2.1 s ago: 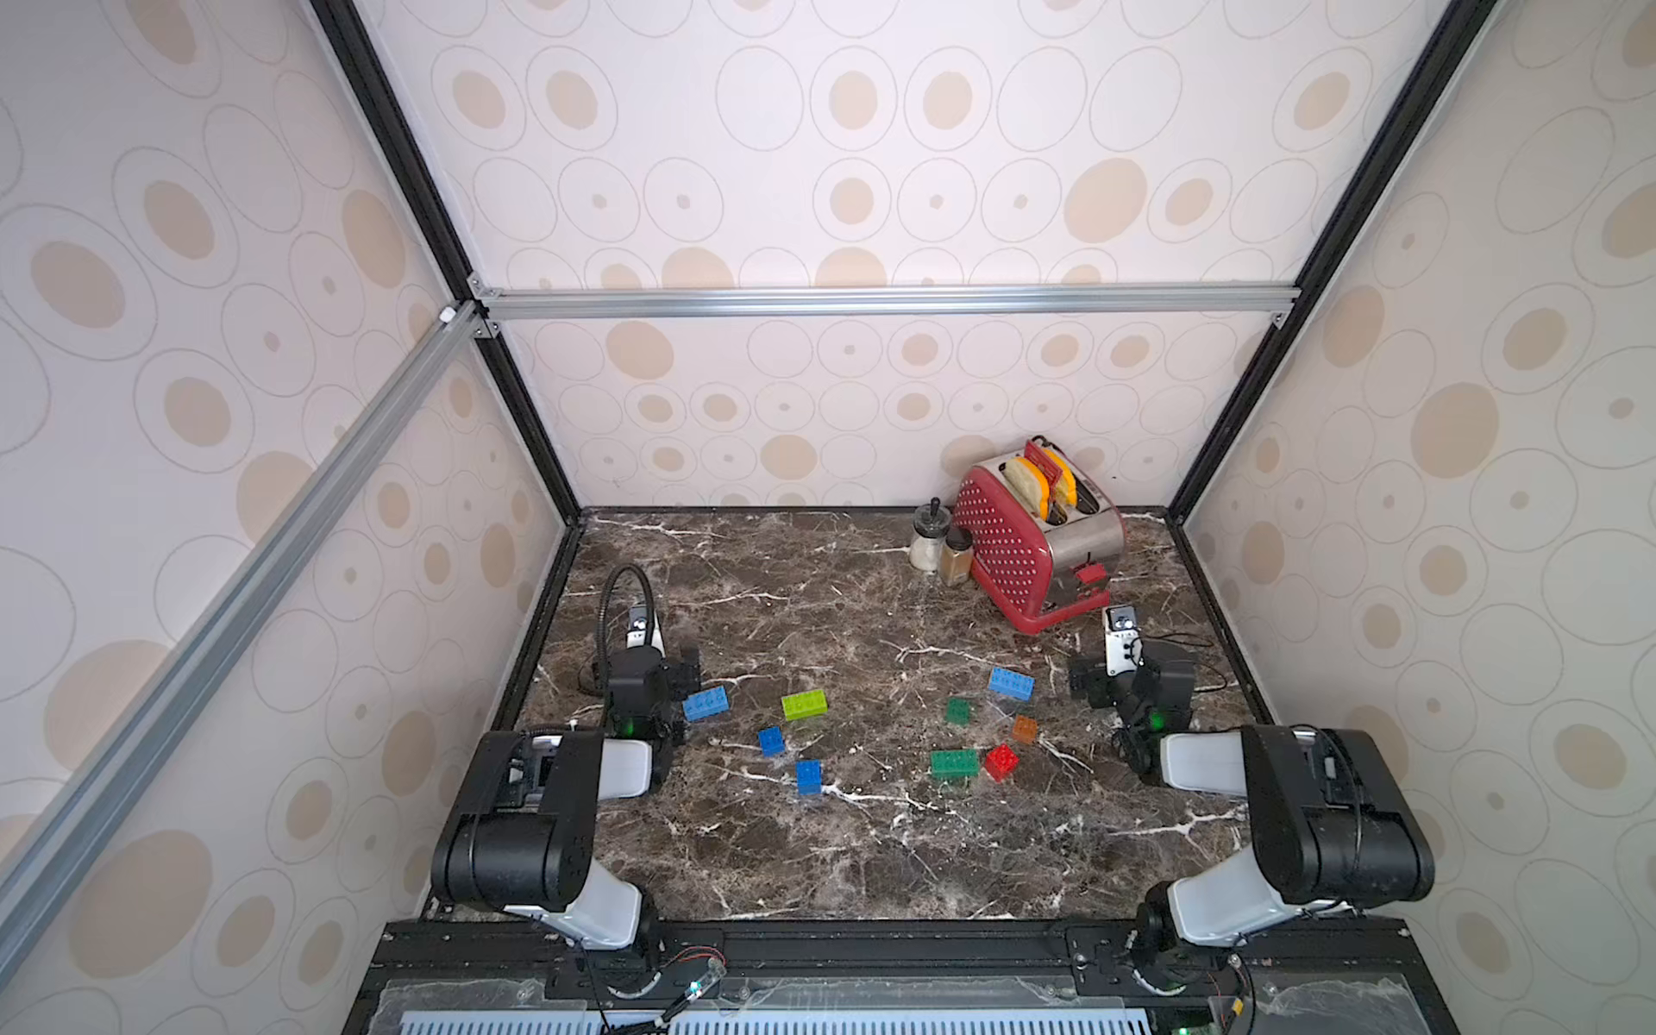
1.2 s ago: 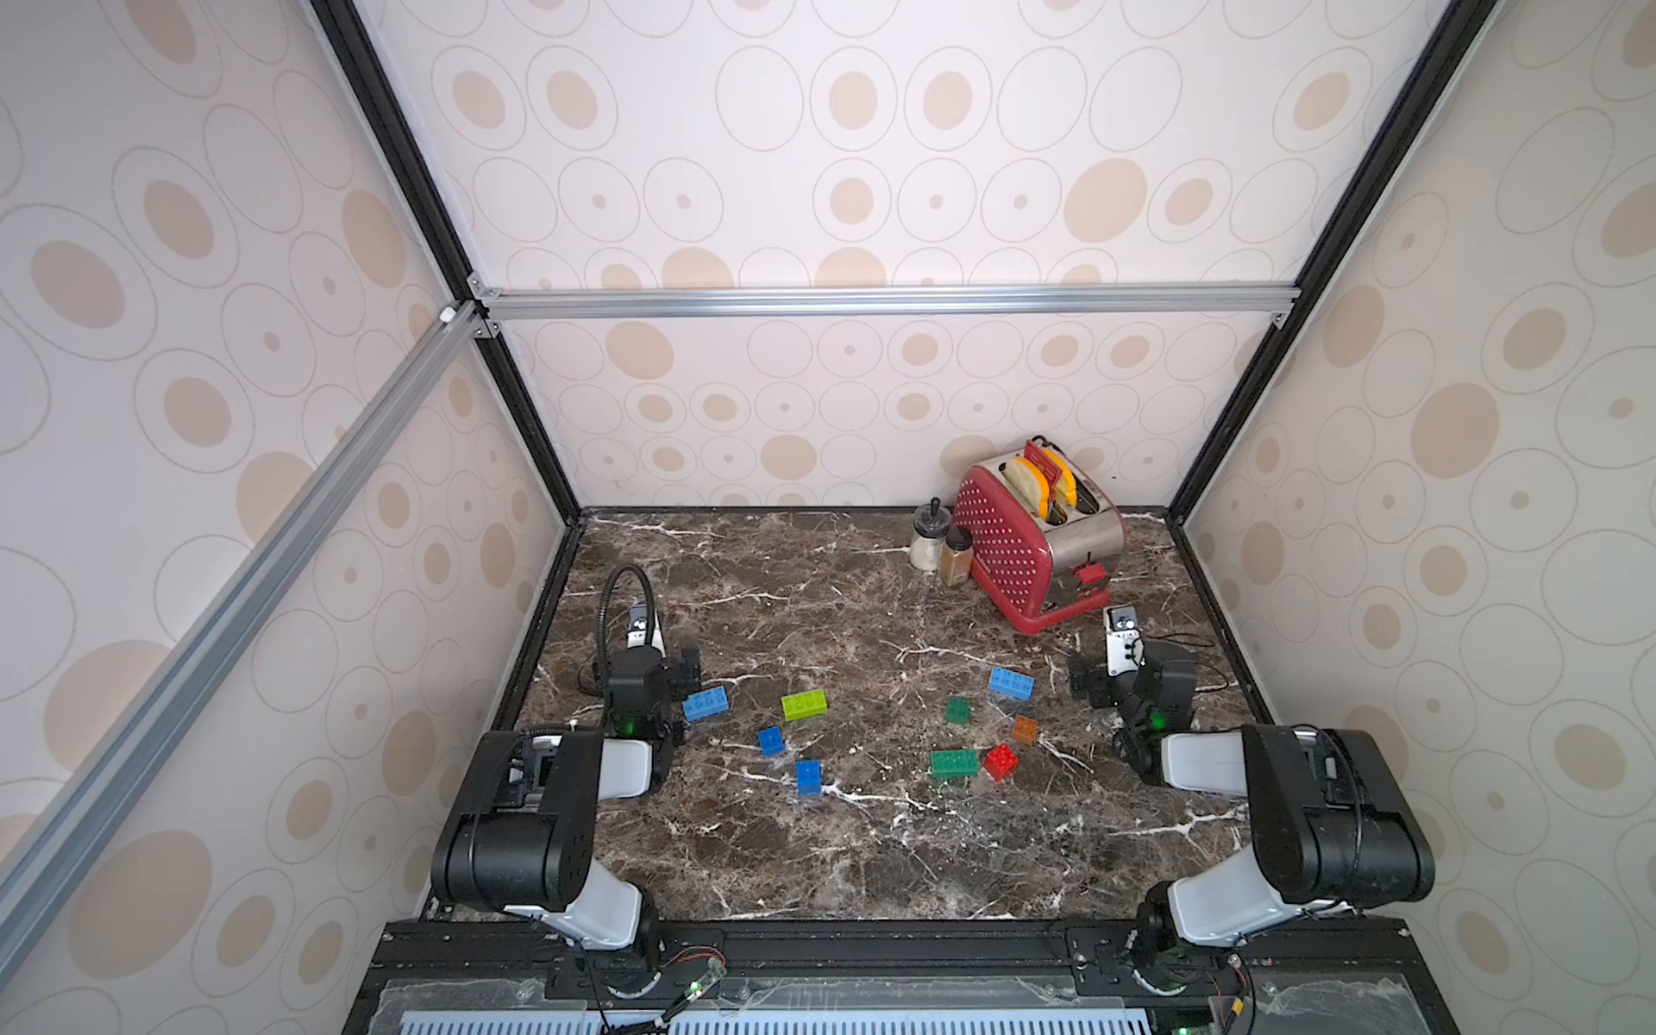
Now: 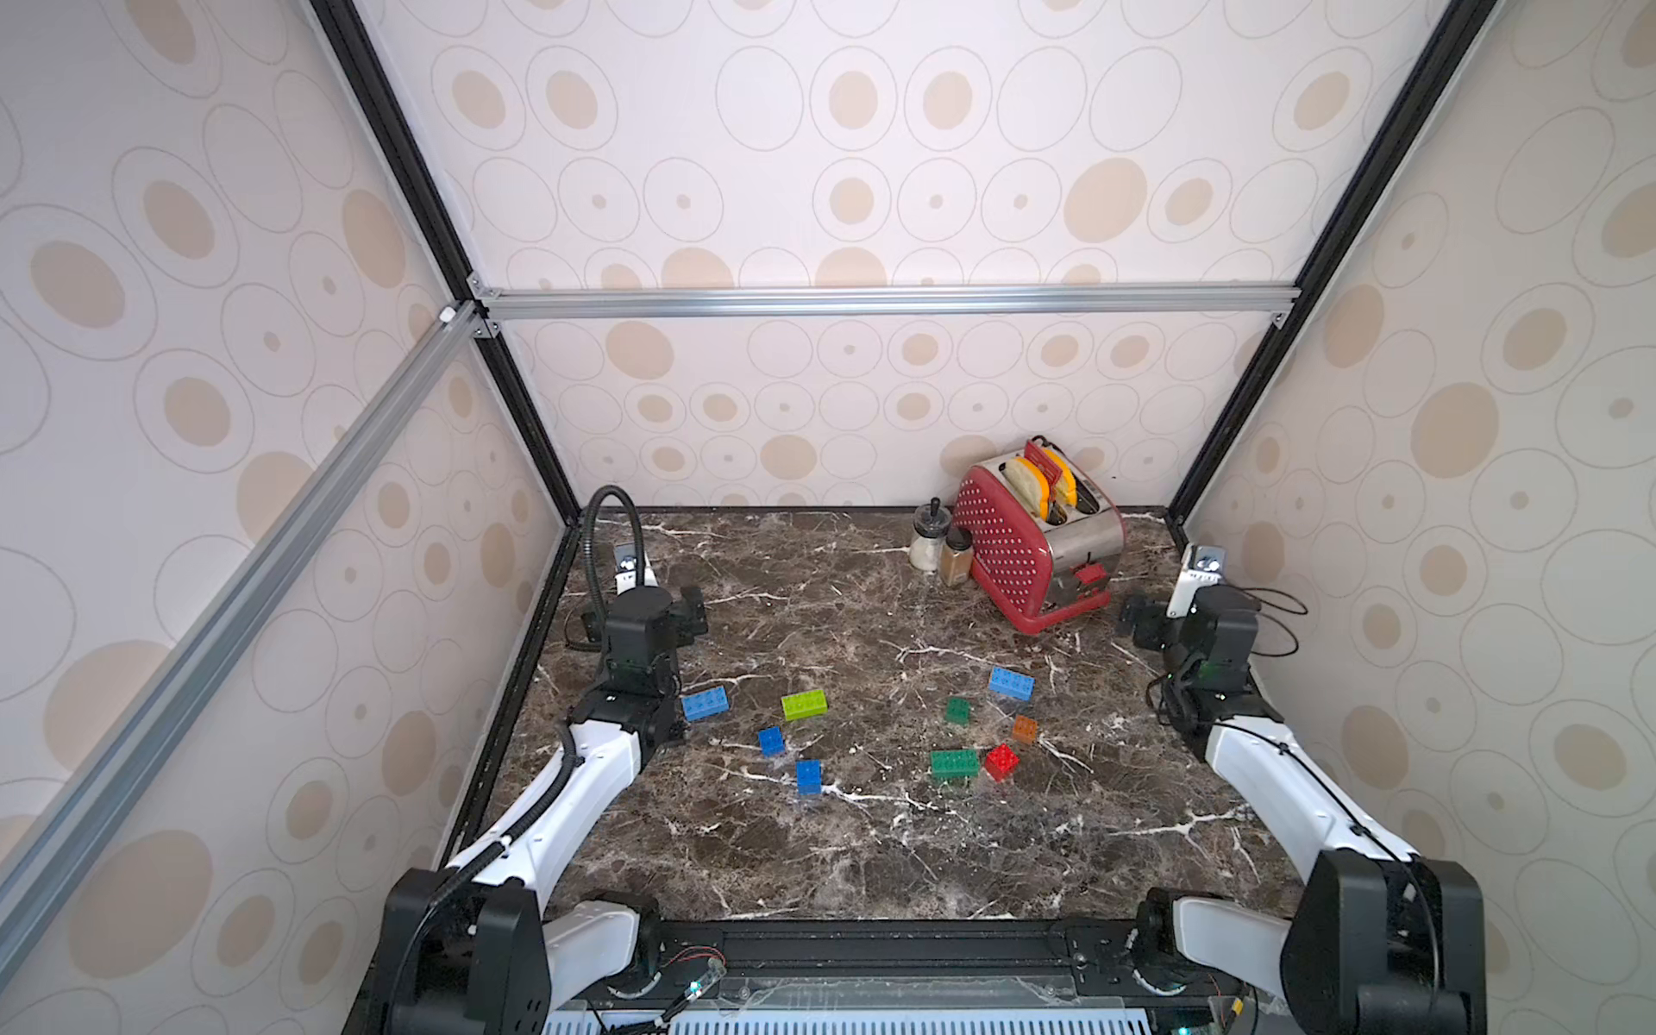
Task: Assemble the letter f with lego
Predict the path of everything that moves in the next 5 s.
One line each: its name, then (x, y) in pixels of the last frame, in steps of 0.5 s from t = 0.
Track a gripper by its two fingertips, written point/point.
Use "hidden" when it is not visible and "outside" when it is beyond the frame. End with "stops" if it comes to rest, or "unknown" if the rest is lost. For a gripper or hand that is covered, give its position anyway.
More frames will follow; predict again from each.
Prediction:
light blue long lego brick: (1012, 683) (1012, 683) (1012, 683) (1012, 683) (1012, 683) (1012, 683) (1012, 683) hidden hidden hidden (1109, 669)
robot's left gripper: (608, 597)/(681, 582) (716, 610)/(772, 586) (808, 668)/(867, 661) (823, 714)/(882, 712) (820, 723)/(879, 718) (819, 728)/(877, 720) (824, 734)/(881, 724) (821, 734)/(879, 725) (838, 747)/(896, 741) (948, 793)/(1003, 788) (1009, 809)/(1058, 785)
robot's right gripper: (1134, 587)/(1207, 601) (1115, 564)/(1172, 594) (1008, 649)/(1069, 662) (992, 688)/(1051, 701) (985, 676)/(1038, 693) (982, 675)/(1033, 692) (987, 678)/(1033, 693) (988, 679)/(1029, 690) (989, 664)/(1031, 667) (1074, 669)/(1121, 682) (1098, 664)/(1144, 682)

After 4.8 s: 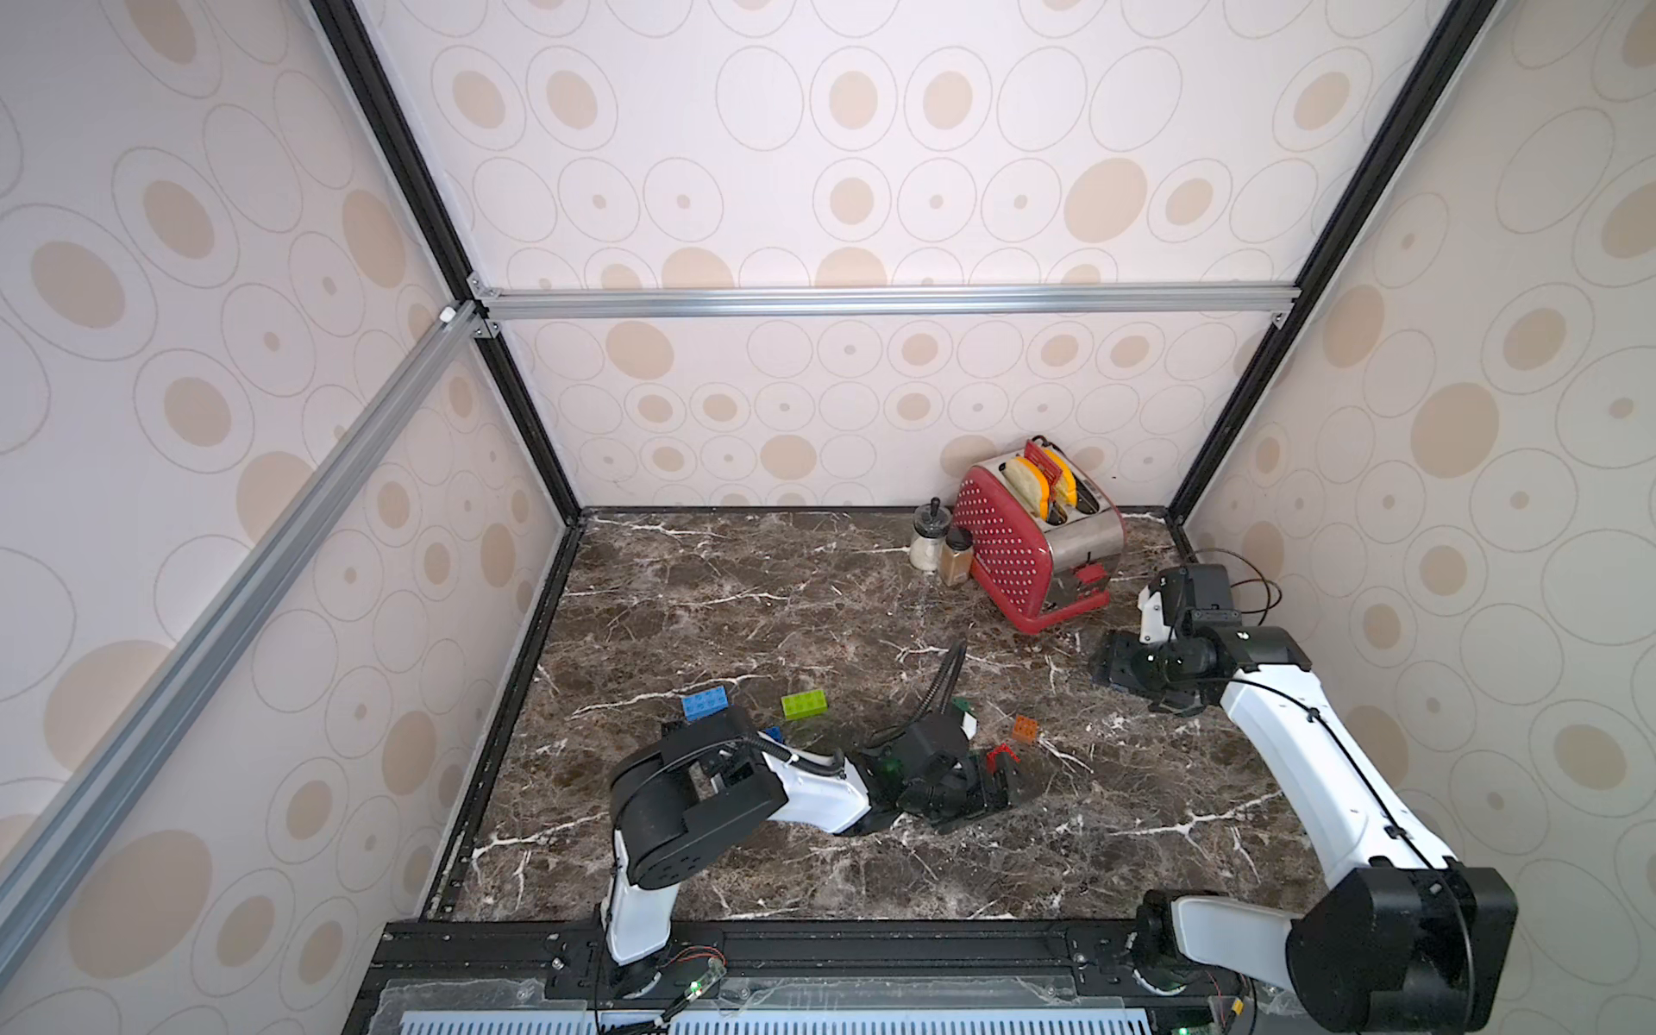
light blue long lego brick: (1110, 665) (1107, 675) (1105, 675) (1101, 677) (1070, 689) (1035, 718) (1012, 737) stops
robot's left gripper: (990, 813)/(1040, 792) (1022, 802)/(1069, 775) (1011, 787)/(1057, 761) (998, 768)/(1044, 743) (981, 744)/(1032, 734) (822, 729)/(888, 732) (773, 736)/(837, 735) (798, 738)/(857, 737) (811, 723)/(865, 728) stops
robot's right gripper: (1092, 666)/(1138, 683) (1095, 676)/(1140, 694) (1090, 675)/(1134, 694) (1085, 676)/(1129, 694) (1065, 685)/(1108, 698) (1001, 721)/(1045, 727) (978, 735)/(1024, 742) stops

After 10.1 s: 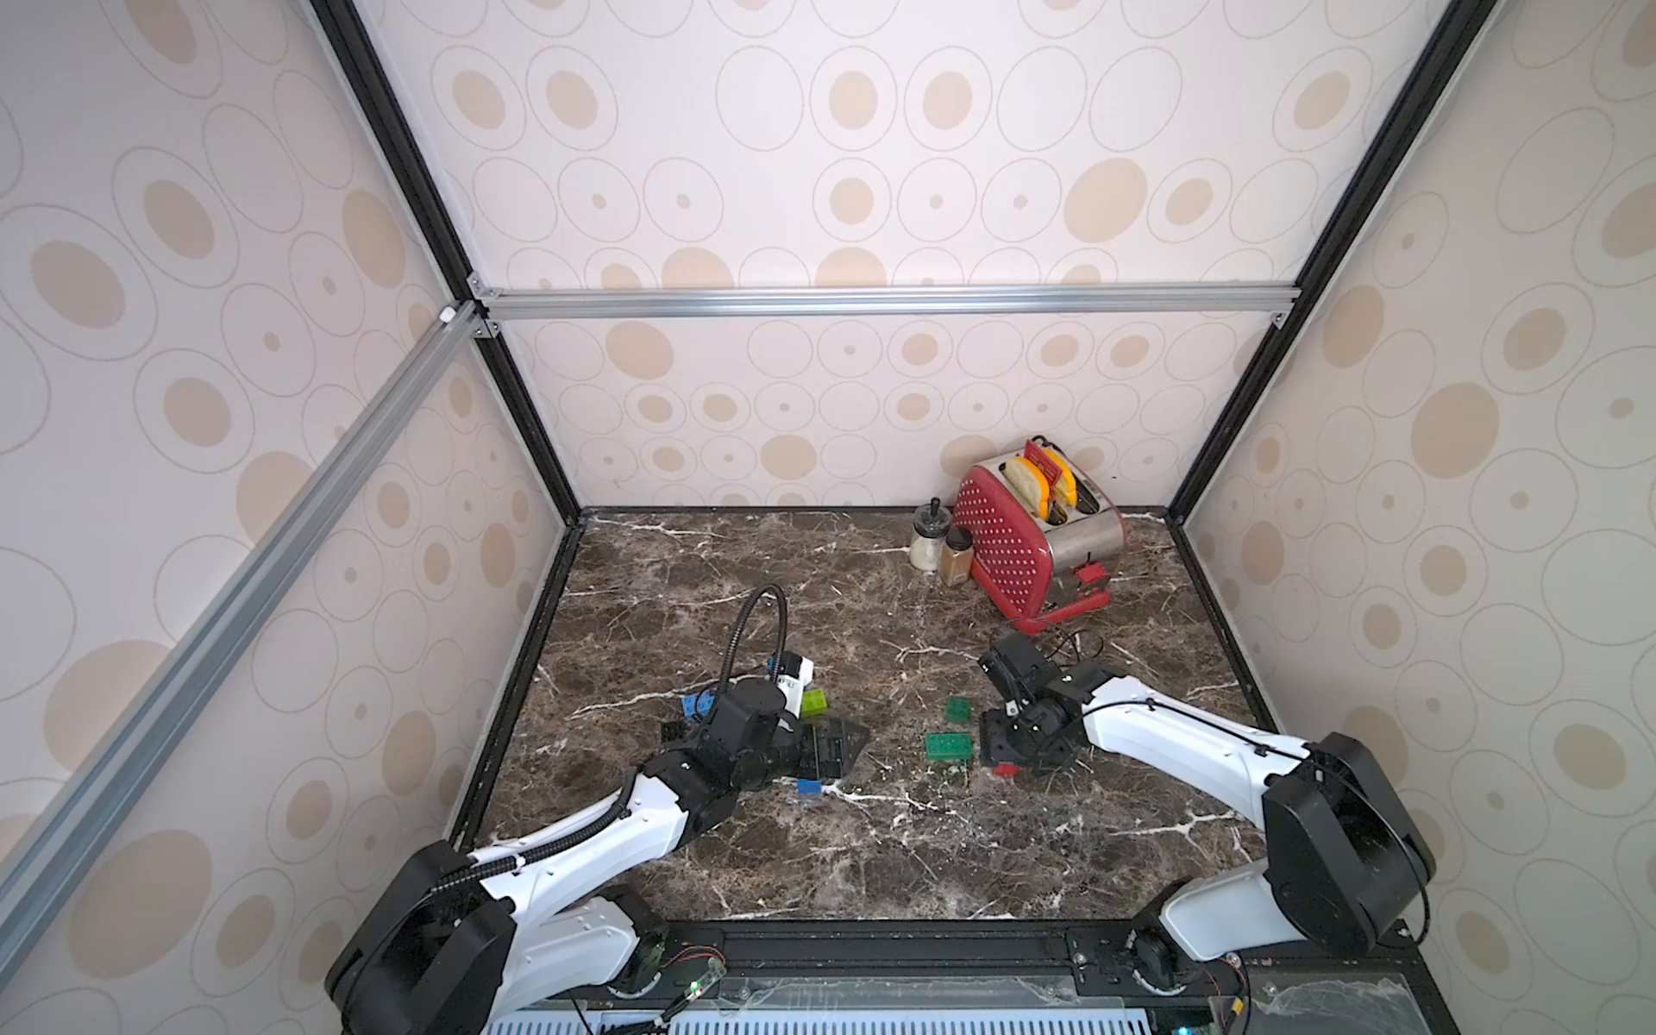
light blue long lego brick: (1007, 750) (1007, 750) (1007, 750) (1005, 743) (1000, 718) (996, 704) stops
red square lego brick: (1004, 763) (1004, 763) (1004, 763) (1002, 756) (995, 731) (991, 717) stops
robot's right gripper: (987, 754)/(1030, 757) (986, 754)/(1031, 756) (985, 753)/(1029, 754) (980, 747)/(1025, 745) (981, 719)/(1025, 718) (973, 708)/(1016, 707) (970, 711)/(1018, 710) (969, 693)/(1022, 691) (1040, 696)/(1096, 707) (1039, 709)/(1091, 725) (1030, 706)/(1080, 721)

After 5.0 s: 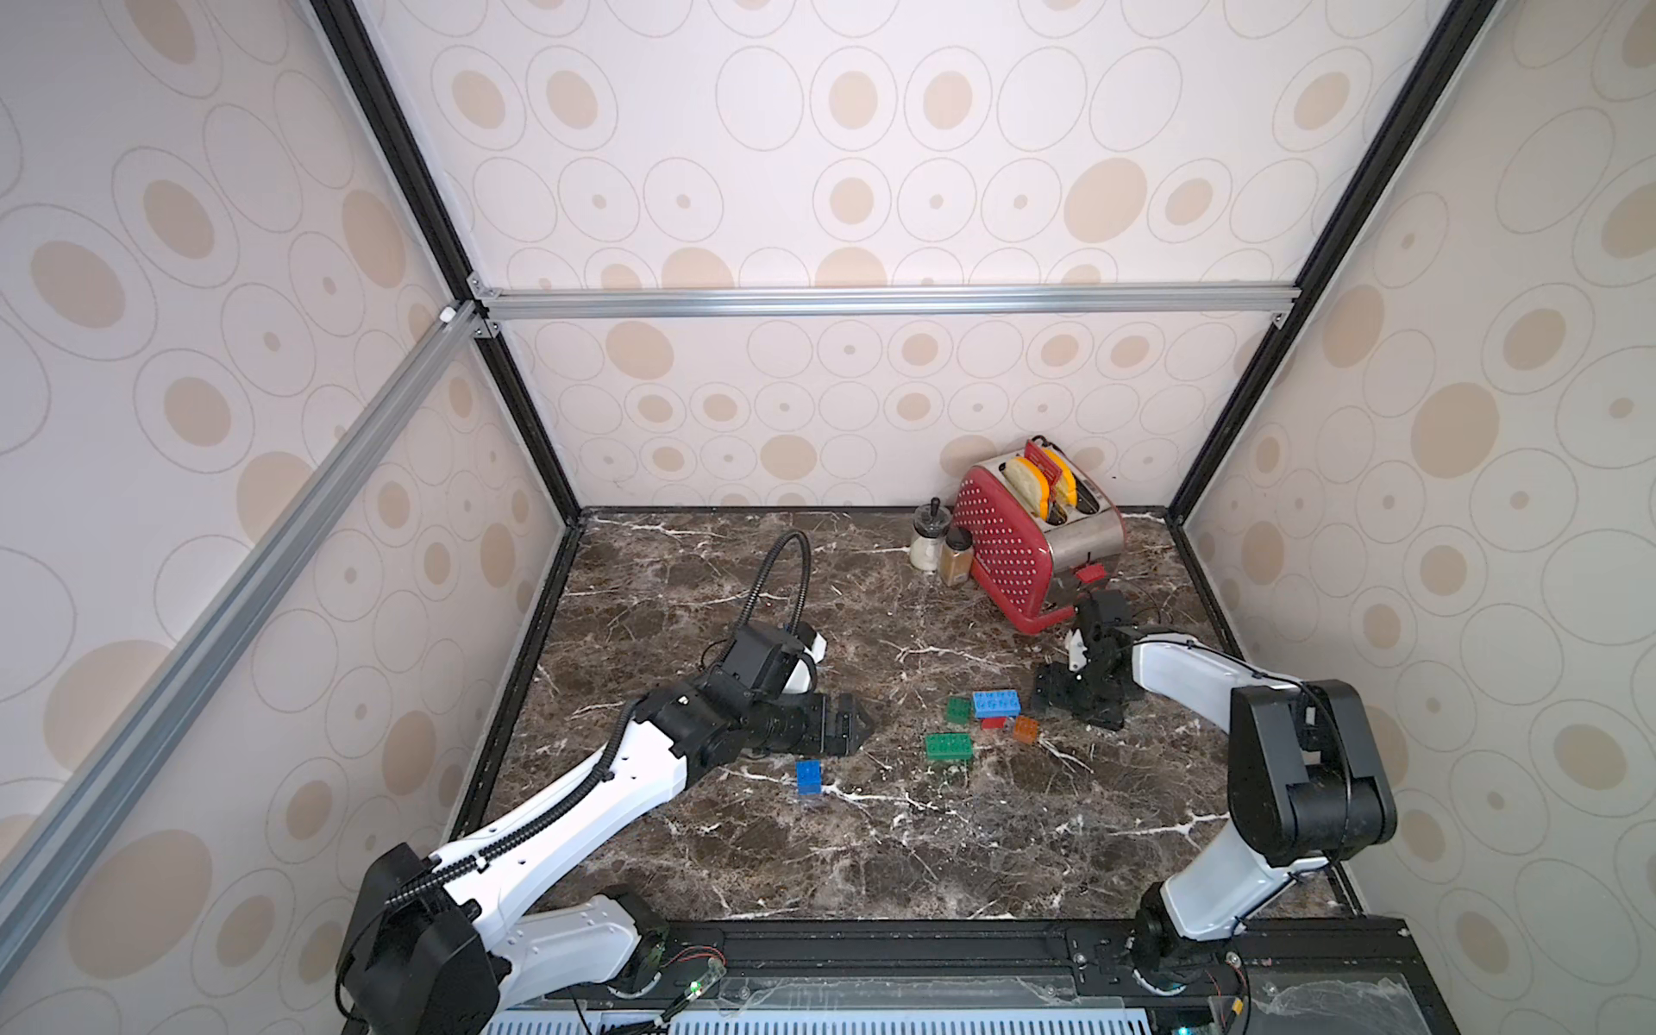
orange square lego brick: (1025, 730) (1022, 735) (1004, 771) (1004, 771) (1004, 771) (1004, 771) (1002, 769) (1001, 768) hidden hidden hidden
robot's left gripper: (810, 727)/(871, 727) (810, 727)/(871, 727) (809, 725)/(871, 726) (809, 725)/(870, 726) (802, 727)/(865, 726) (795, 733)/(858, 730) (793, 735)/(856, 732) (796, 737)/(858, 733) (795, 739)/(858, 735) (842, 732)/(898, 727) (921, 707)/(946, 699)
robot's right gripper: (1030, 706)/(1080, 721) (1028, 721)/(1078, 734) (1006, 755)/(1058, 760) (1001, 752)/(1052, 757) (990, 764)/(1039, 776) (987, 768)/(1027, 779) (987, 773)/(1021, 782) (991, 772)/(1017, 778) (997, 775)/(1019, 779) (999, 742)/(1021, 744) (998, 700)/(1019, 700)

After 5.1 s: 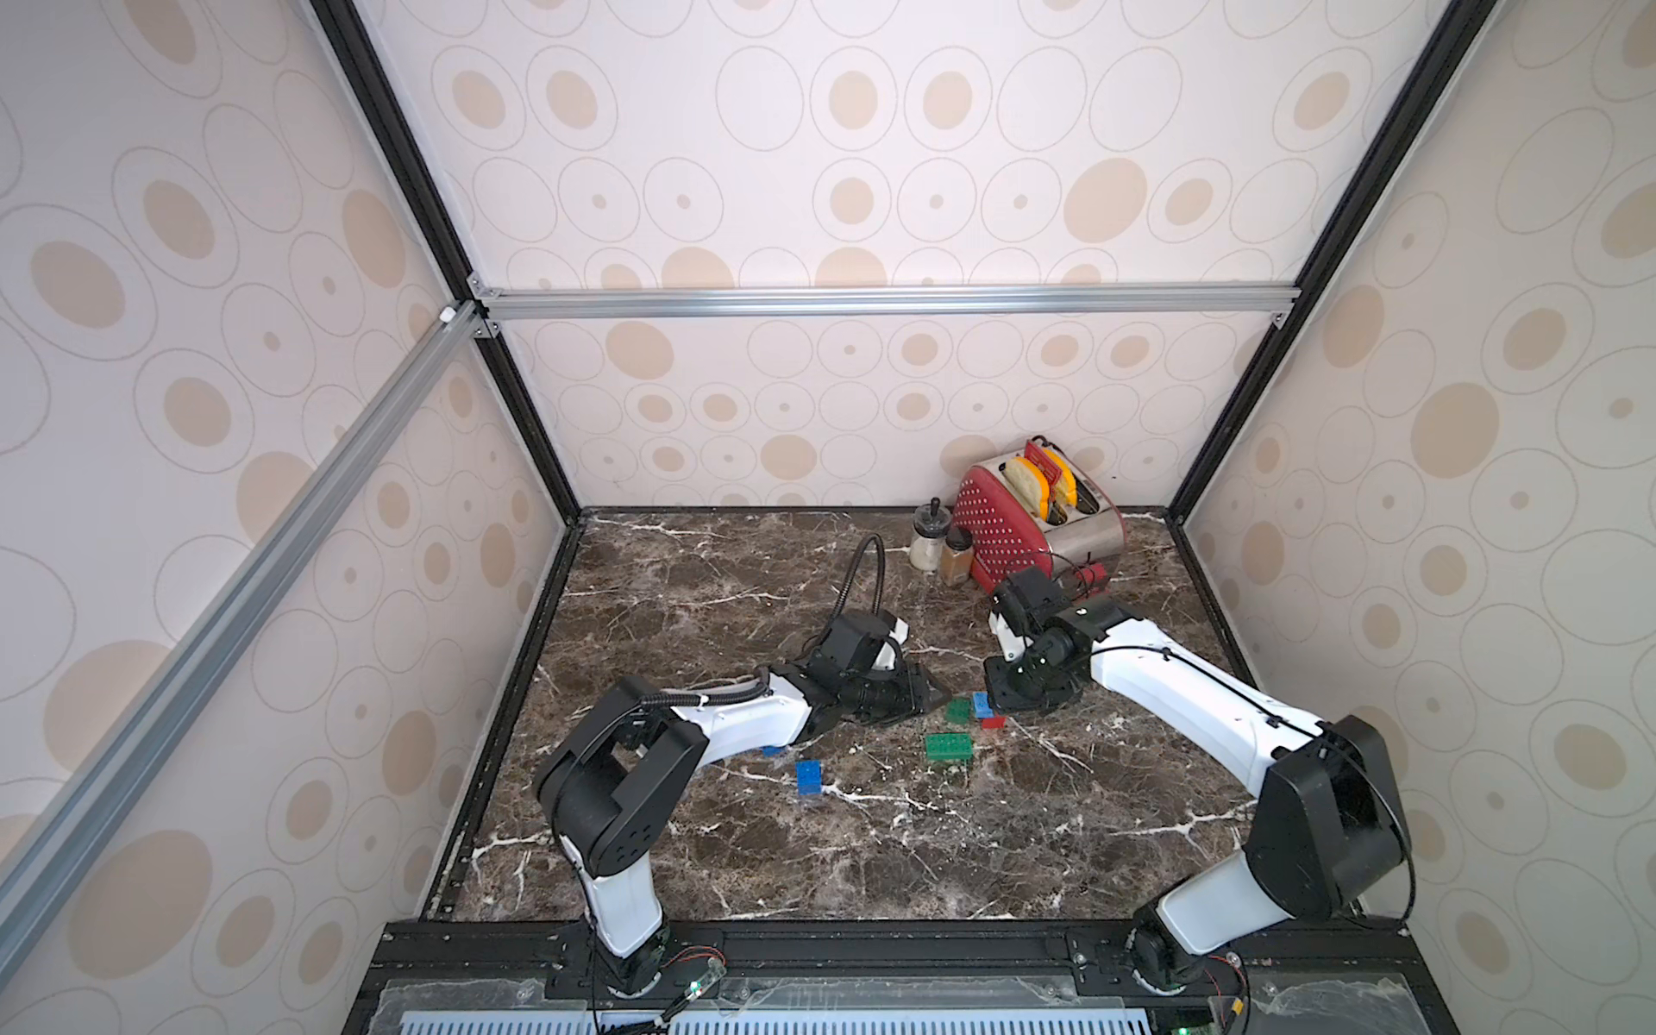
robot's left gripper: (928, 705)/(952, 697) (951, 703)/(970, 695) (960, 705)/(975, 697) (965, 705)/(980, 698) (970, 707)/(983, 700) (972, 706)/(984, 700) (972, 705)/(983, 699) (972, 705)/(983, 699) (965, 708)/(983, 699) (937, 684)/(958, 674) (913, 694)/(940, 681)

